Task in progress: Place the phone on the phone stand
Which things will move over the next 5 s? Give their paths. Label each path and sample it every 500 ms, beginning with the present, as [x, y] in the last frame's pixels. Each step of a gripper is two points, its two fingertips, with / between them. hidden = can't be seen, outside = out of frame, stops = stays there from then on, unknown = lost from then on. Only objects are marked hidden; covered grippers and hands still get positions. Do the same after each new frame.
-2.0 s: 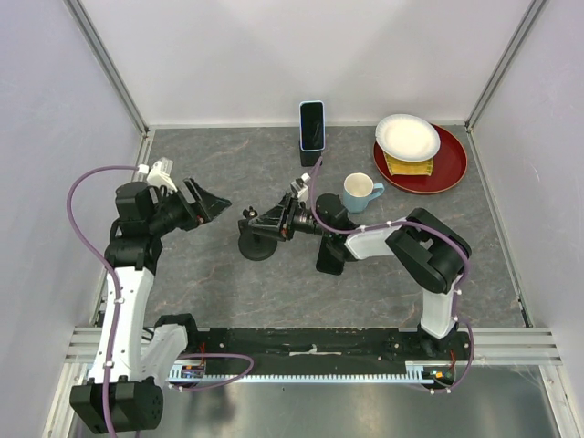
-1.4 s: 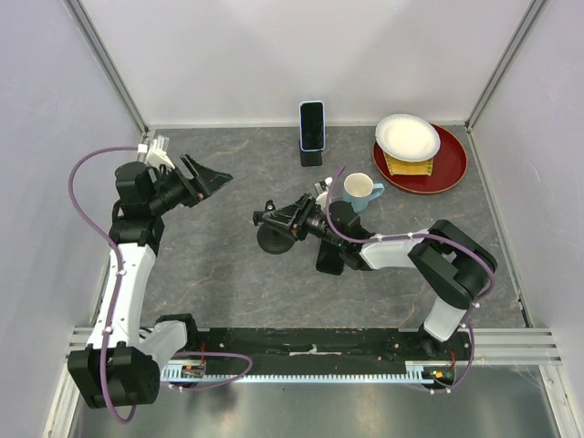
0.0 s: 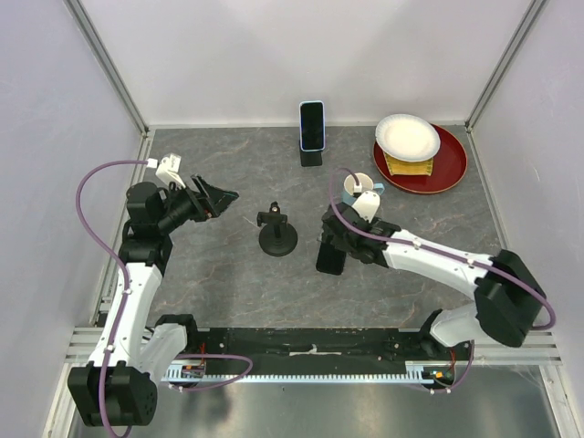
black phone: [333, 250] [333, 250] [333, 250] [333, 250] [333, 250] [332, 251] [332, 251] [336, 250] [342, 248] [342, 236] [334, 239]
robot's left gripper: [220, 196]/[236, 194] [220, 197]/[236, 193] [220, 197]/[236, 193] [220, 197]/[236, 193] [229, 197]/[242, 194] [228, 209]/[242, 206] [229, 217]/[242, 216] [229, 221]/[242, 218] [245, 220]/[256, 219] [302, 224]/[314, 228] [322, 216]/[334, 224]
robot's right gripper: [327, 232]/[355, 240] [320, 236]/[347, 245] [320, 234]/[347, 244] [325, 237]/[353, 246] [324, 238]/[351, 247] [326, 240]/[349, 248] [326, 239]/[349, 248] [327, 238]/[349, 248] [335, 240]/[358, 246] [333, 231]/[357, 230] [325, 238]/[346, 229]

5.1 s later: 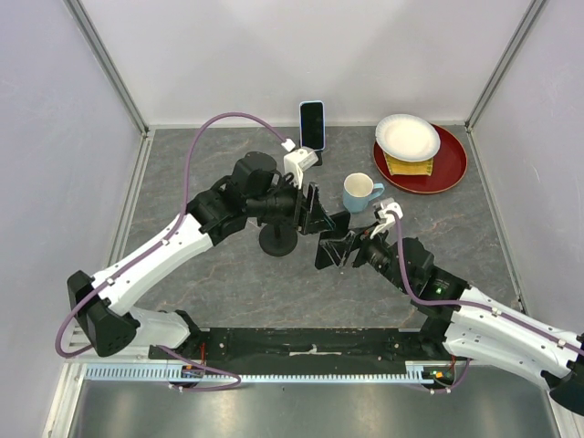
black phone: [332, 240] [324, 245] [319, 252] [319, 259] [324, 264] [323, 264] [323, 264] [323, 264] [322, 261] [319, 260] [311, 254]
robot's left gripper: [321, 217]/[334, 225] [327, 224]/[334, 227] [323, 233]/[323, 233] [326, 240]/[326, 240] [329, 244]/[329, 245] [323, 253]/[323, 253] [327, 243]/[325, 253] [330, 244]/[329, 251] [331, 246]/[331, 247] [331, 244]/[331, 246] [326, 241]/[326, 243]
robot's right gripper: [324, 239]/[344, 230] [318, 245]/[336, 234] [315, 247]/[330, 237] [316, 268]/[331, 249] [314, 291]/[319, 269] [310, 287]/[310, 280] [317, 276]/[317, 274] [315, 272]/[315, 270] [313, 269]/[313, 267] [310, 267]/[311, 265] [306, 270]/[314, 254]

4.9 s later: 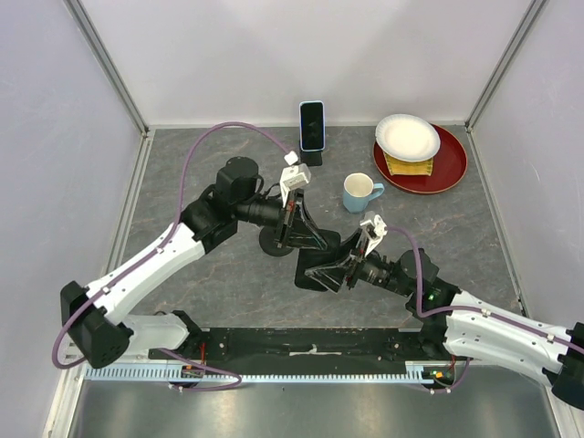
black phone: [317, 259] [269, 210] [237, 195] [235, 194] [237, 194] [240, 195] [247, 199] [260, 205] [283, 209] [308, 203] [296, 201]
black round-base phone stand: [276, 231] [276, 231] [276, 231] [276, 231] [276, 231] [278, 231] [283, 230] [289, 231] [294, 232] stops
robot's left gripper: [327, 243]/[327, 244] [268, 198]/[269, 199] [229, 180]/[231, 180] [228, 179]/[230, 180] [231, 179]/[232, 180] [234, 180]/[235, 181] [246, 184]/[248, 184] [261, 191]/[263, 192] [283, 193]/[284, 194] [313, 186]/[313, 188] [293, 187]/[293, 188]
robot's right gripper: [306, 270]/[313, 255] [312, 261]/[329, 247] [289, 243]/[311, 235] [277, 233]/[298, 226] [281, 228]/[298, 223] [288, 221]/[304, 217] [296, 223]/[302, 220] [308, 214]/[316, 209] [319, 214]/[332, 205] [338, 206]/[355, 199] [316, 219]/[323, 213]

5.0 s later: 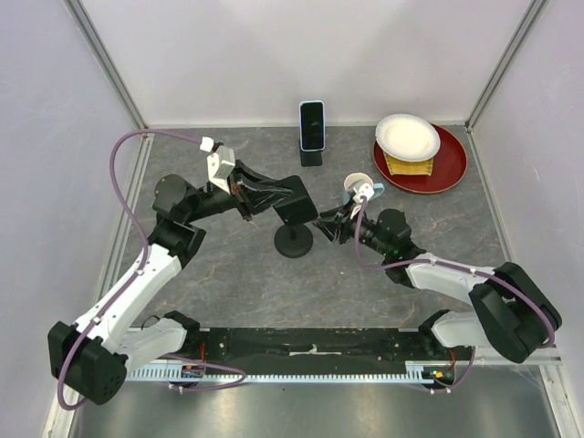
black phone: [295, 201] [295, 201] [295, 202] [296, 203] [305, 215] [311, 218] [307, 210] [306, 211] [302, 212] [297, 210] hidden
black round-base phone stand: [294, 232] [294, 232] [294, 232] [294, 232] [291, 231] [287, 230] [287, 230] [287, 230] [285, 229] [285, 225] [284, 221]
robot's left gripper: [292, 187]/[292, 189] [289, 188]/[290, 190] [291, 188]/[291, 190] [293, 189]/[293, 190] [305, 201]/[305, 202] [314, 207]/[314, 208] [306, 196]/[306, 197] [308, 200]/[308, 201] [309, 202]/[309, 204] [305, 196]/[306, 198] [306, 190]/[308, 191]
robot's right gripper: [314, 219]/[321, 213] [311, 215]/[317, 209] [312, 210]/[317, 205] [312, 207]/[312, 207] [309, 204]/[309, 204] [304, 204]/[304, 204] [304, 204]/[304, 204] [304, 204]/[304, 204] [307, 203]/[307, 203] [313, 201]/[313, 201] [317, 199]/[317, 199]

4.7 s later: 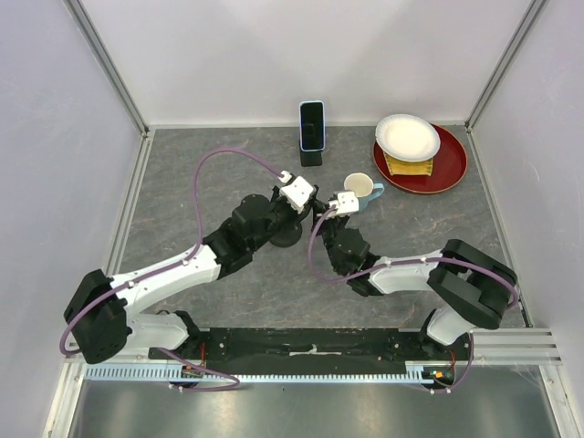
black phone: [296, 207] hidden hidden hidden hidden [281, 231] [284, 234] [284, 234] [286, 232] [286, 228] [284, 227]
black round-base phone stand: [285, 223] [284, 220] [271, 218] [270, 226] [271, 237] [274, 247] [278, 252] [279, 250] [281, 248] stops
robot's left gripper: [306, 193]/[307, 194] [305, 188]/[307, 189] [284, 177]/[286, 177] [289, 192]/[290, 193] [293, 212]/[294, 213] [288, 222]/[288, 223] [290, 225]/[290, 227] [290, 224]/[290, 225] [292, 222]/[293, 224] [291, 217]/[292, 219] [291, 217]/[292, 218]
robot's right gripper: [315, 200]/[315, 200] [317, 200]/[317, 200] [314, 206]/[314, 206] [297, 214]/[309, 203] [302, 231]/[311, 211] [296, 247]/[301, 228] [288, 245]/[290, 229] [286, 244]/[288, 236] [293, 241]/[300, 234] [300, 229]/[319, 210] [306, 235]/[323, 214]

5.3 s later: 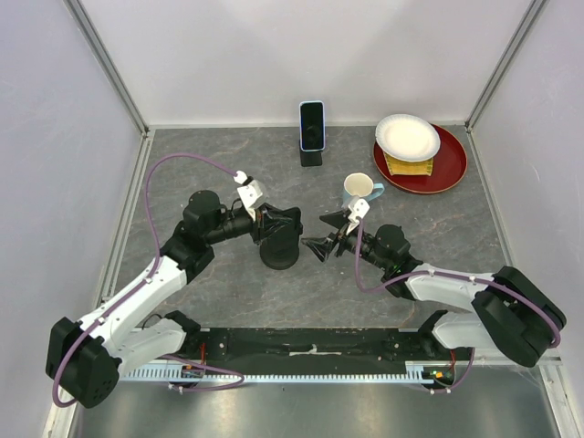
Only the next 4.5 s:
robot's left gripper: [289, 215]/[291, 217] [276, 197]/[286, 210] [248, 186]/[262, 197] [236, 182]/[251, 191] [237, 182]/[253, 193] [267, 187]/[281, 205] [247, 181]/[263, 194] [199, 171]/[217, 175] stops
robot's right gripper: [303, 239]/[319, 218] [299, 240]/[315, 218] [284, 246]/[304, 223] [281, 271]/[305, 255] [275, 278]/[302, 266] [281, 273]/[306, 256] [276, 249]/[305, 231] [262, 225]/[294, 211] [265, 224]/[297, 208] [261, 221]/[291, 204]

